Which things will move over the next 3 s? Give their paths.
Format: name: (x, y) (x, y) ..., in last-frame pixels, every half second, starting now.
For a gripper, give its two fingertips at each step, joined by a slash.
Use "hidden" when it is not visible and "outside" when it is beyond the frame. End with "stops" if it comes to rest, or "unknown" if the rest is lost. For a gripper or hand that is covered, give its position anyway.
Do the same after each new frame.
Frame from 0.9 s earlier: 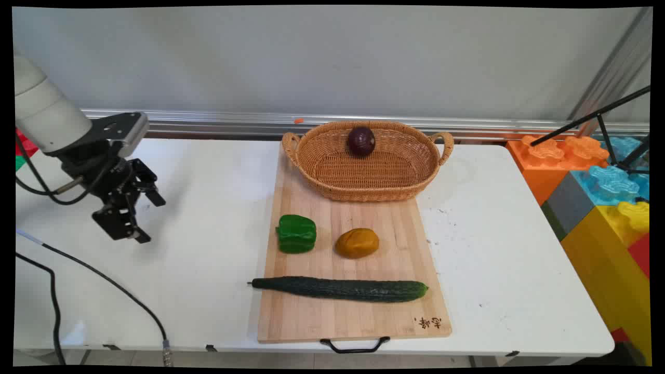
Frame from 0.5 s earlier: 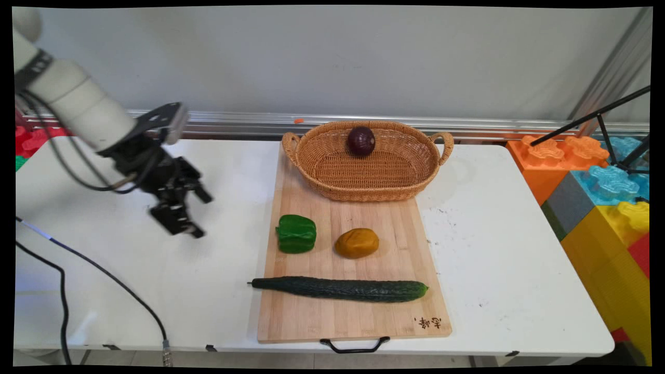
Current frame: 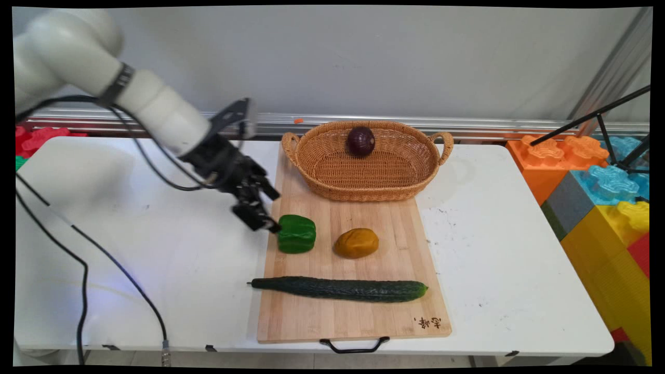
yellow-orange mango: (356, 243) (356, 243) (356, 243) (362, 236) (371, 212) (378, 156) (376, 149)
black robot gripper: (277, 230)/(277, 196) (328, 244)/(321, 211) (359, 255)/(352, 229) (365, 245)/(357, 224) (374, 221)/(365, 201) (383, 163)/(372, 143) (381, 156)/(373, 137)

